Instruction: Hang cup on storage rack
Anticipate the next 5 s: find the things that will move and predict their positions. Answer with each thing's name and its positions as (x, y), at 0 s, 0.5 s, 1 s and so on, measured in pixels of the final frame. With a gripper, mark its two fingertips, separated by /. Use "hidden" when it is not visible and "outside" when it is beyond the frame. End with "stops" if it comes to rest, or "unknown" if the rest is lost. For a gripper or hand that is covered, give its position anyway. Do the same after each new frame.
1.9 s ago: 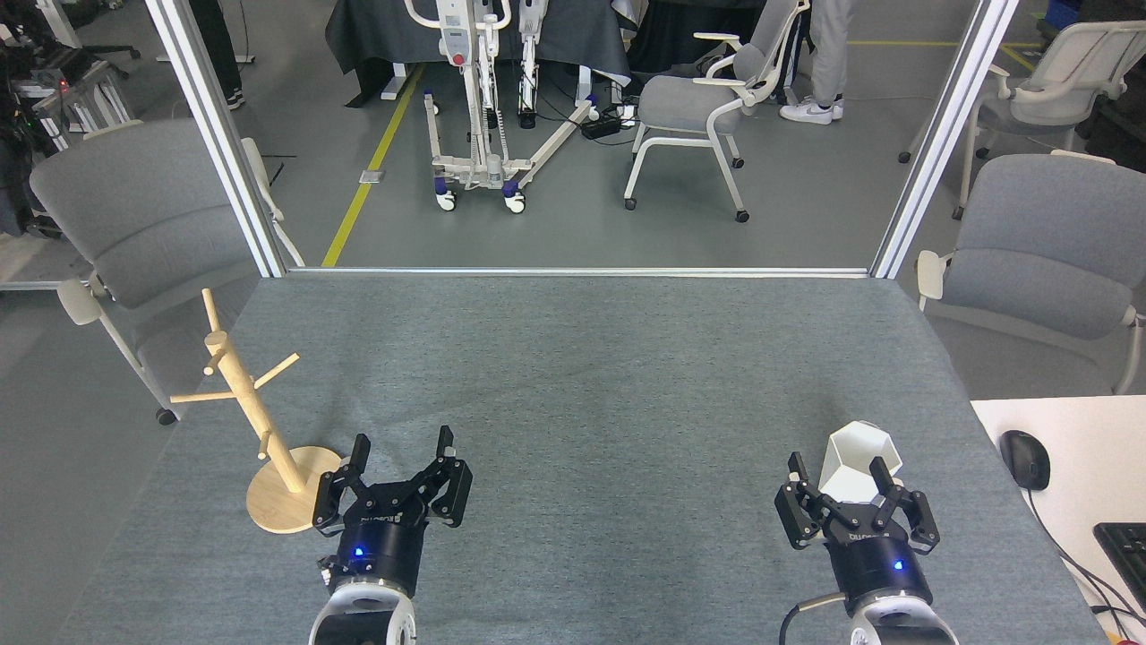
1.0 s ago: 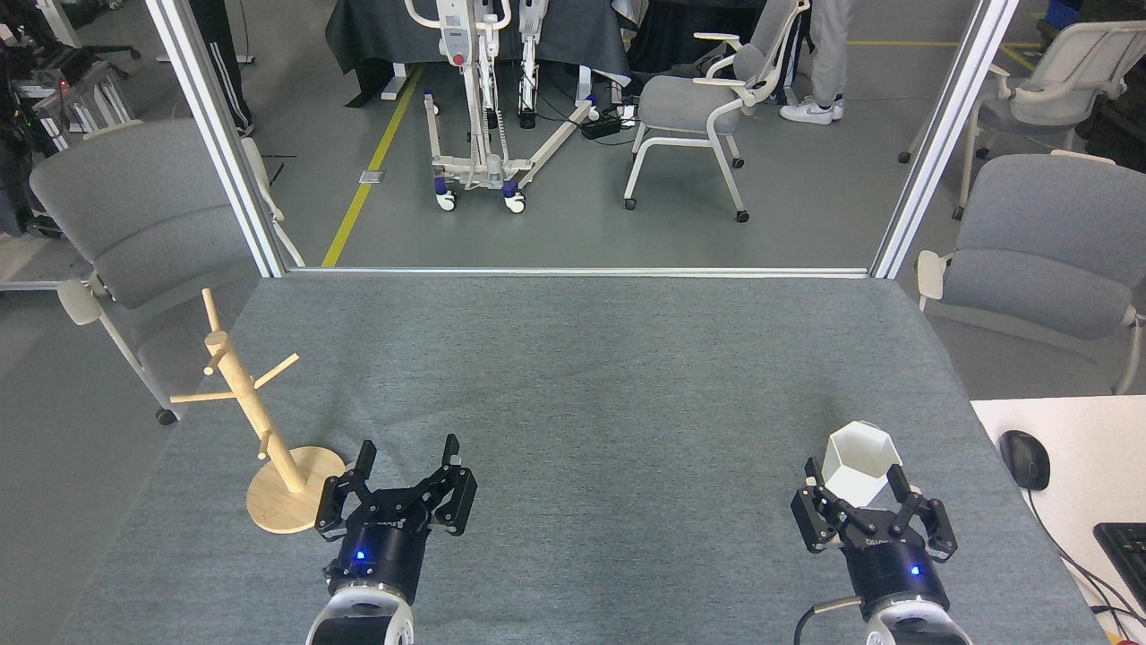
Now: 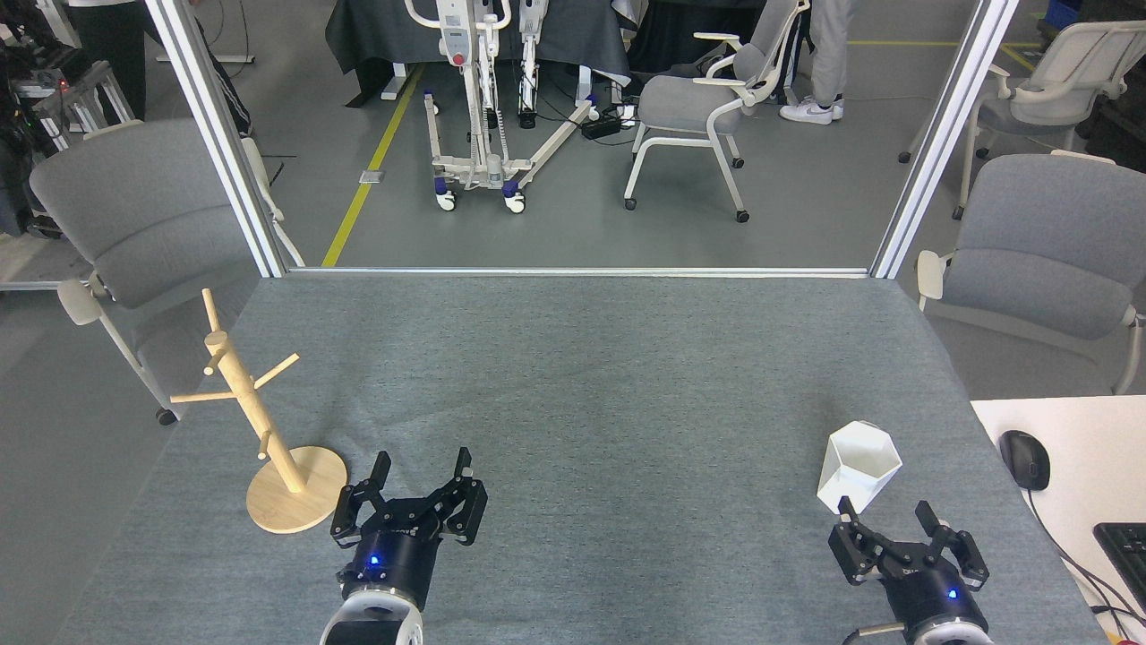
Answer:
white hexagonal cup: (858, 468) (858, 468) (857, 466) (852, 463) (851, 464) (851, 463) (846, 461) (847, 460) (851, 460) (855, 456) (853, 429)
robot's left gripper: (377, 450)/(451, 444) (376, 460)/(450, 454) (374, 466)/(448, 460) (363, 466)/(438, 461) (367, 467)/(441, 462) (372, 469)/(445, 463) (374, 477)/(446, 471) (375, 479)/(447, 473) (376, 485)/(448, 480) stops
robot's right gripper: (913, 508)/(842, 507) (913, 487)/(843, 487) (906, 474)/(839, 471) (894, 463)/(828, 460) (885, 464)/(819, 461) (892, 475)/(827, 464) (870, 479)/(807, 468) (877, 449)/(814, 433) (889, 459)/(826, 443) (876, 451)/(834, 440) (870, 401)/(851, 398)

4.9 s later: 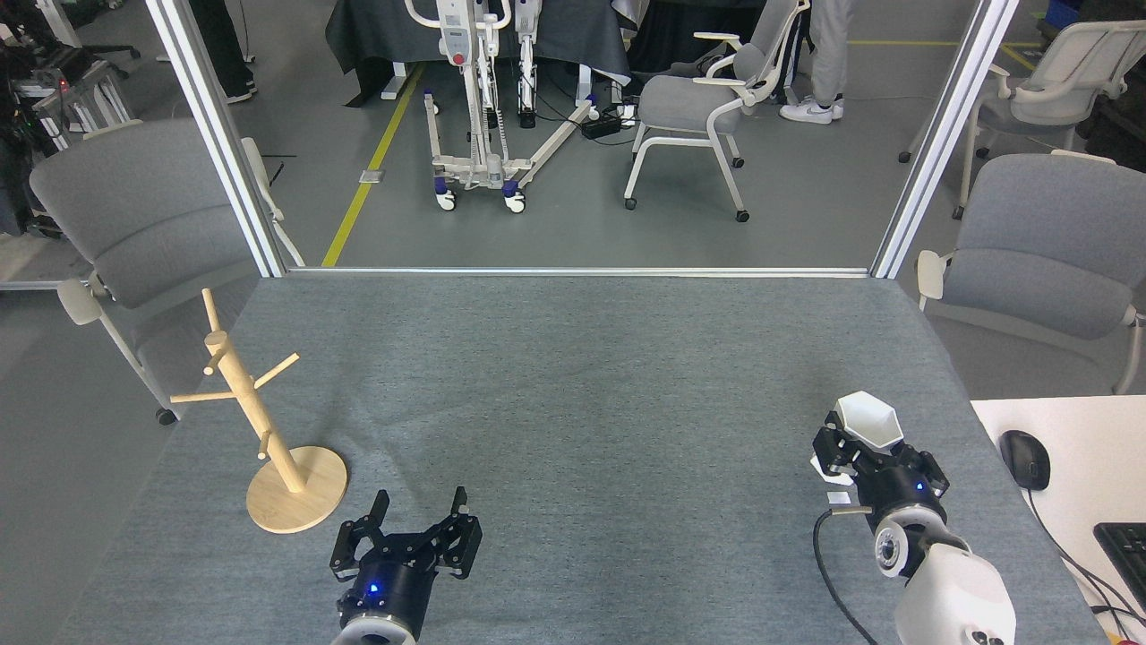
white hexagonal cup: (858, 439) (828, 366) (754, 370) (692, 399) (662, 416) (649, 430) (636, 435) (525, 473) (274, 554) (102, 490) (134, 435)
robot's left gripper: (377, 489)/(448, 483) (396, 463)/(468, 466) (583, 440)/(648, 493) (632, 420)/(690, 478) (664, 405)/(676, 416) (663, 428)/(663, 428) (651, 422)/(651, 422) (554, 470)/(554, 470) (297, 548)/(297, 548) (108, 484)/(108, 484) (125, 425)/(125, 425)
robot's right gripper: (866, 421)/(847, 417) (878, 330)/(854, 326) (750, 364)/(727, 359) (695, 391)/(674, 387) (661, 409)/(643, 406) (687, 437)/(605, 426) (681, 390)/(596, 383) (752, 323)/(665, 305) (903, 441)/(825, 439) (935, 465)/(855, 460) (945, 467)/(865, 462)

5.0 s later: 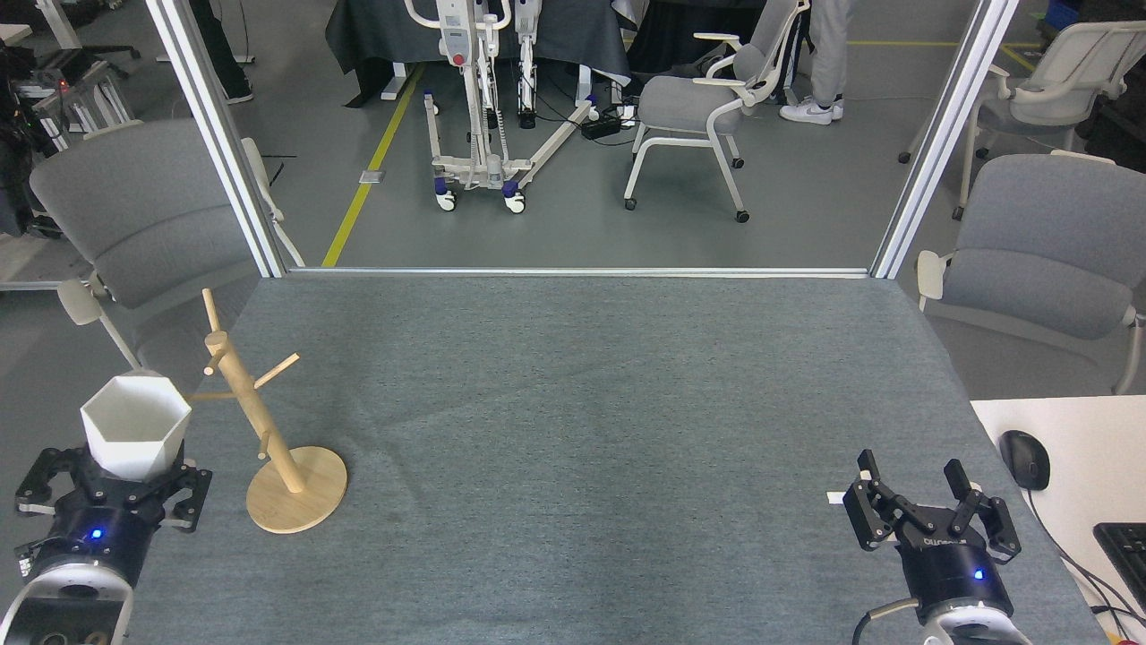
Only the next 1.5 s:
white hexagonal cup: (138, 430) (207, 432) (215, 432) (213, 446)
robot's left gripper: (135, 422)/(135, 422) (192, 424)/(205, 427) (161, 447)/(247, 464) (193, 533)/(276, 539)

